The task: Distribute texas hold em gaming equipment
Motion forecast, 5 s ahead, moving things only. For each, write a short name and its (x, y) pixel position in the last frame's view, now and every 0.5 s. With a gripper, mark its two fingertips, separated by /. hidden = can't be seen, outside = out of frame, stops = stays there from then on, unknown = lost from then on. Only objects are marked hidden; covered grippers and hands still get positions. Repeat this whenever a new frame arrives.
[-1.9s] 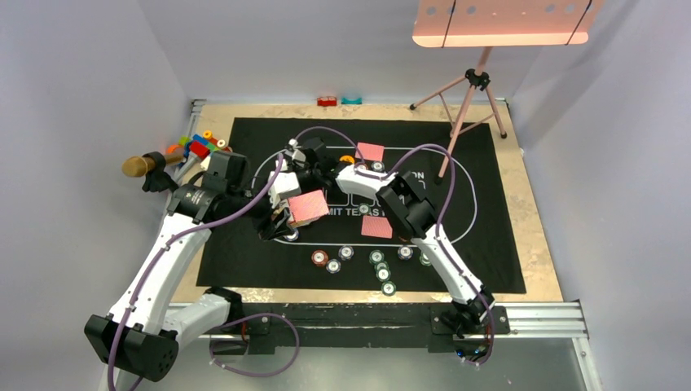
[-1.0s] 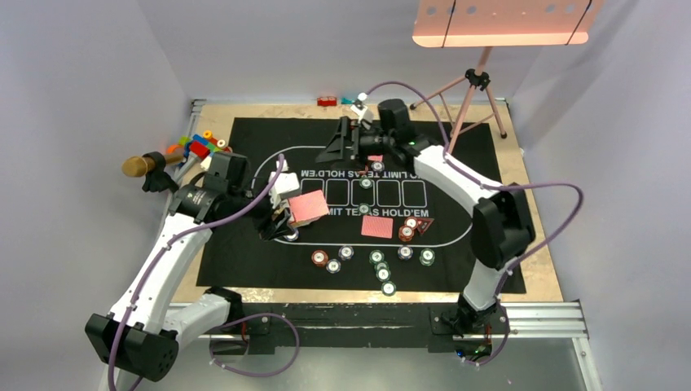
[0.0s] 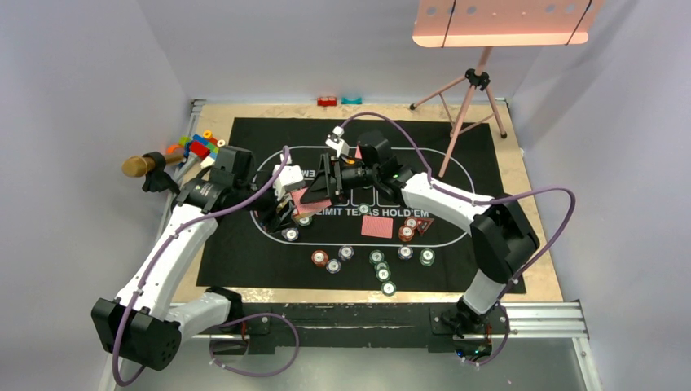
red-backed playing card: (311, 200) (317, 201) (323, 202) (327, 203) (334, 204) (340, 205) (340, 200) (335, 198) (329, 199) (324, 200) (322, 198)
right gripper: (301, 200)/(310, 202) (307, 201)/(313, 203) (312, 202)/(317, 204) (320, 200)/(323, 202) (330, 200)/(333, 202) (337, 200)/(340, 202) (335, 190)/(338, 192) (331, 187)/(334, 189) (324, 189)/(328, 192) (320, 189)/(326, 192) (324, 195)/(333, 199)

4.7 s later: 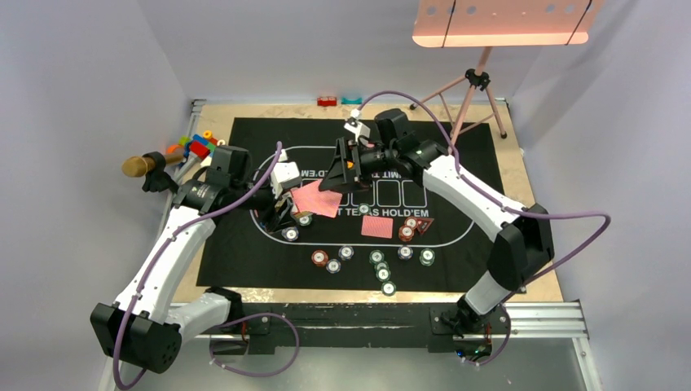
red-backed playing card: (324, 200) (321, 196) (319, 194) (320, 195) (327, 184) (339, 163) (355, 137) (368, 138) (371, 143) (373, 147) hidden
right gripper: (318, 188)/(326, 191) (329, 201)/(339, 206) (326, 201)/(332, 205) (326, 204)/(329, 206) (333, 194)/(336, 197) (344, 172)/(348, 174) (358, 144)/(361, 146) (368, 140)/(372, 143) (369, 137)/(379, 144) (359, 141)/(374, 152) (313, 177)/(324, 180)

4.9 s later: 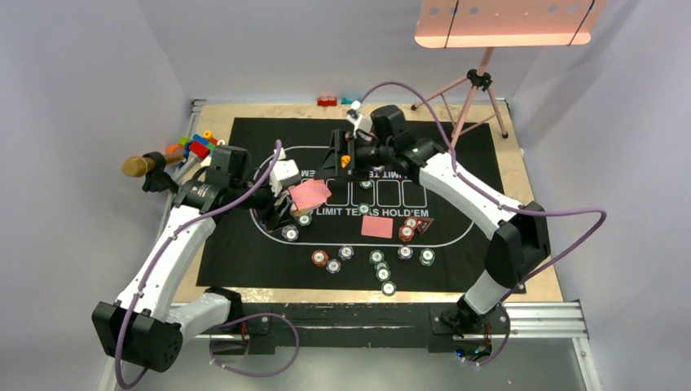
red-backed playing card: (311, 193) (311, 194) (311, 193) (313, 187) (318, 183) (327, 176) (345, 172) (370, 190) (380, 223) (383, 228) (382, 230)
right gripper: (314, 175)/(325, 178) (302, 195)/(313, 196) (306, 197)/(312, 198) (318, 187)/(322, 189) (327, 183)/(330, 185) (337, 175)/(340, 177) (355, 171)/(358, 174) (380, 188)/(383, 190) (389, 219)/(395, 221) (385, 216)/(397, 220) (359, 191)/(370, 196)

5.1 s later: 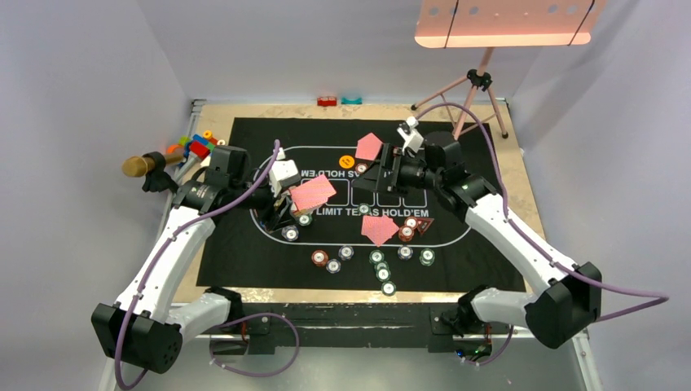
deck of red-backed cards: (308, 197) (308, 197) (308, 197) (308, 198) (308, 198) (308, 198) (307, 201) (304, 208) stops
red-backed playing card: (315, 191) (316, 193) (316, 194) (319, 194) (327, 192) (339, 171) hidden hidden hidden hidden hidden
red-backed playing card: hidden hidden hidden hidden (310, 195) (309, 195) (308, 198) (305, 206) stops
left gripper: (295, 201)/(299, 213) (295, 201)/(299, 213) (295, 201)/(299, 213) (295, 202)/(299, 213) (295, 202)/(299, 214) (295, 202)/(299, 214) (294, 205)/(298, 216) (291, 212)/(295, 223) stops
right gripper: (352, 184)/(363, 189) (334, 187)/(344, 191) (315, 191)/(325, 193) (316, 189)/(322, 191) (330, 183)/(333, 185) (343, 162)/(346, 164) (353, 151)/(356, 153) (342, 159)/(346, 161) (322, 176)/(327, 178) (315, 188)/(319, 190) (312, 187)/(321, 192)

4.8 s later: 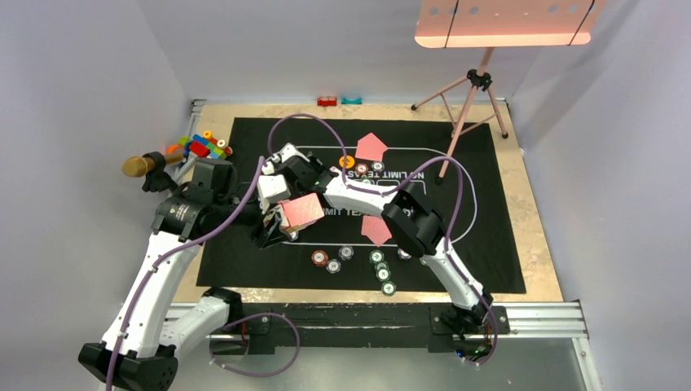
red-backed playing card: (303, 210) (303, 210) (304, 209) (305, 206) (308, 203) (309, 203) (315, 201) (327, 198) (333, 186) (340, 168) hidden
right gripper: (315, 188)/(320, 190) (308, 186)/(322, 194) (325, 155)/(337, 157) (325, 165)/(336, 166) (306, 192)/(316, 193) (305, 201)/(312, 202) (312, 203)/(315, 205) (327, 197)/(330, 199) (335, 185)/(338, 187) (342, 169)/(346, 171) (344, 160)/(348, 162)

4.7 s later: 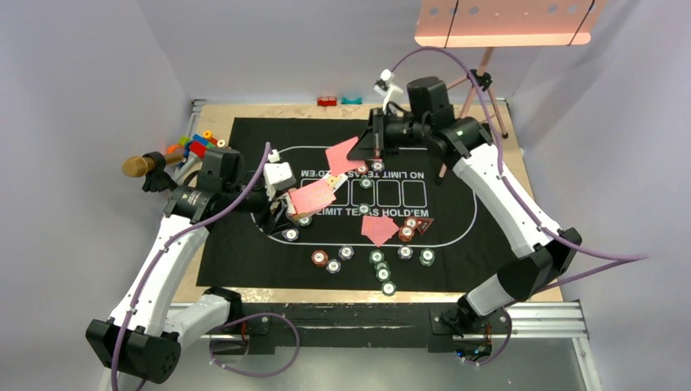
red-backed playing card: (344, 157) hidden hidden hidden hidden hidden (337, 186) stops
right gripper: (347, 158)/(350, 160) (343, 162)/(346, 164) (338, 166)/(342, 168) (323, 183)/(327, 185) (318, 189)/(325, 193) (312, 185)/(324, 193) (310, 174)/(324, 183) (330, 152)/(343, 156) (313, 174)/(325, 177) (303, 190)/(314, 191) (305, 195)/(312, 196)

